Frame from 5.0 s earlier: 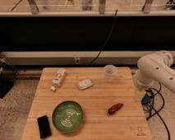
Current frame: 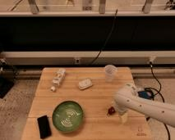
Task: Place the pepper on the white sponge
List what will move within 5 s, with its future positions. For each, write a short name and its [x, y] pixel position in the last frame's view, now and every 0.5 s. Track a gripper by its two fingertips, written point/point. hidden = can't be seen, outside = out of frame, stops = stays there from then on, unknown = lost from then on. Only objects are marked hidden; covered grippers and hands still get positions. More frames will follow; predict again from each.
dark red pepper: [115, 109] [114, 107] [113, 104] [111, 102] [110, 100] [109, 97] [108, 95] [106, 93] [105, 90] [104, 88] [103, 86]
robot's right gripper: [123, 123]/[111, 106] [121, 121]/[113, 110] [118, 116]/[117, 115] [118, 113]/[117, 112] [117, 111]/[116, 110] [114, 106]/[114, 105] [112, 101]/[111, 100] [109, 97]/[108, 96] [106, 94]/[106, 93] [104, 90]/[103, 90] [101, 88]/[100, 87]

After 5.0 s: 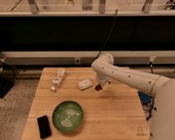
dark red pepper: [103, 86] [102, 85] [101, 84] [99, 83] [98, 82] [97, 81] [96, 81] [95, 80] [94, 79] [93, 78] [92, 77]
robot's right gripper: [101, 88]/[100, 87] [99, 85]/[98, 85] [96, 83]/[96, 82] [95, 82]/[94, 82] [94, 82]/[93, 81] [93, 81]/[92, 80] stops

